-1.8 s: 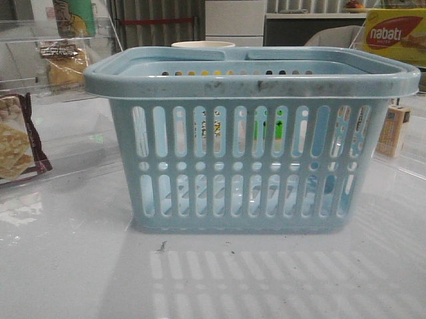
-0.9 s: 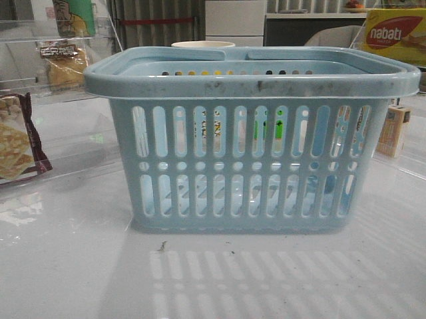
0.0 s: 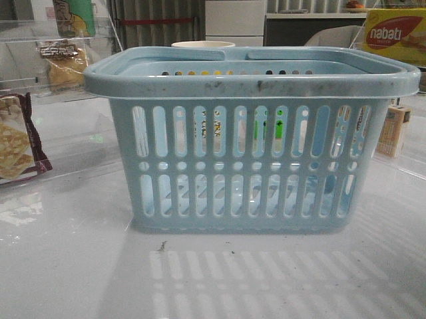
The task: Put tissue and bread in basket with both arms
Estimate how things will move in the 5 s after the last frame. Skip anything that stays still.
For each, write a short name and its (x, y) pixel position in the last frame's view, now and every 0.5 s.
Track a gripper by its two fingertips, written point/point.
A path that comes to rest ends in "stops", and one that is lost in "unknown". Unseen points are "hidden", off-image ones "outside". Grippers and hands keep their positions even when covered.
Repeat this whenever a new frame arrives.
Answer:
black tissue pack: hidden hidden hidden hidden hidden hidden hidden (269, 23) (275, 77) (283, 144) (289, 199)

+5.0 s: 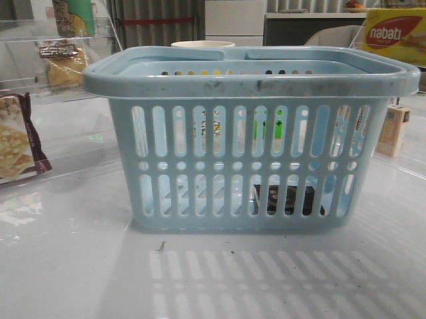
bread in clear wrapper: (65, 65) (65, 65) (65, 65) (65, 65) (65, 64) (65, 63) (49, 12) (142, 38) (240, 93) (232, 132) (224, 161)
left gripper: outside outside outside (41, 60)/(24, 51) (54, 64)/(35, 58) (67, 68)/(46, 65) outside outside (231, 92)/(218, 87) outside outside

